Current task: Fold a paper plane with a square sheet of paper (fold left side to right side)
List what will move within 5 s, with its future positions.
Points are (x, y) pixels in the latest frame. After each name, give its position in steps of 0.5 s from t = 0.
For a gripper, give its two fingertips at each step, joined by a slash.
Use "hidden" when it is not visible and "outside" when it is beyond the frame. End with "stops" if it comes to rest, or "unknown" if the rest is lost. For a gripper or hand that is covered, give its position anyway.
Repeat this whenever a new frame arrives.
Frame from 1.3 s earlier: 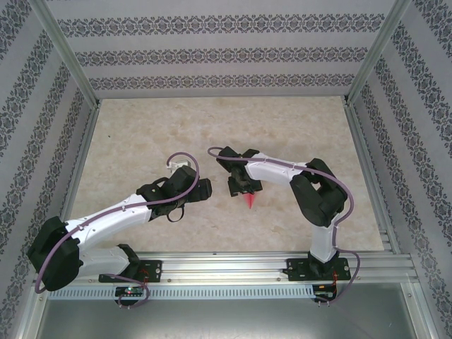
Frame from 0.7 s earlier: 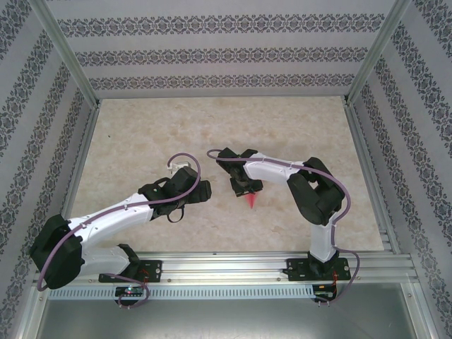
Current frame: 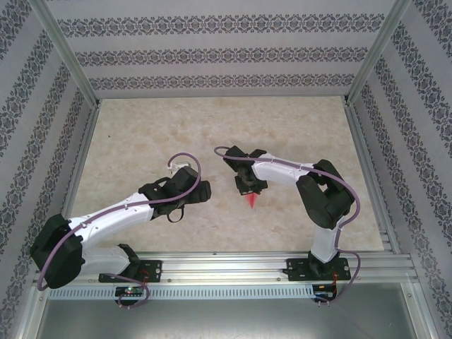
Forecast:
red paper plane: (248, 184) (249, 183) (250, 183) (251, 177) (251, 155) (249, 149) stops
robot's left gripper: (180, 192)/(204, 188) (180, 191)/(205, 188) (179, 191)/(204, 188) (176, 190)/(202, 187) (173, 184)/(200, 181) (173, 184)/(199, 181) (173, 184)/(199, 181) (173, 184)/(199, 182) (167, 181)/(194, 178) (128, 160)/(156, 151) (117, 167)/(143, 161)
robot's right gripper: (250, 190)/(253, 189) (250, 190)/(254, 189) (251, 190)/(255, 190) (255, 189)/(255, 189) (250, 160)/(250, 160) (248, 158)/(248, 158) (247, 158)/(249, 158) (246, 155)/(252, 154) (250, 144)/(263, 143) (288, 149)/(313, 153) (312, 160)/(336, 169)

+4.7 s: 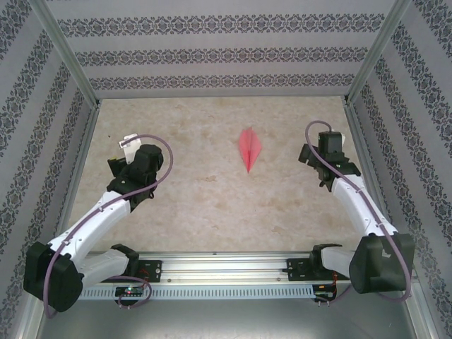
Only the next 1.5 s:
robot's left gripper: (117, 159)/(145, 149) (119, 168)/(144, 163) (125, 159)/(151, 156) (130, 157)/(155, 155)
robot's right gripper: (307, 152)/(332, 160) (308, 153)/(333, 160) (301, 148)/(326, 152) (301, 147)/(325, 151)

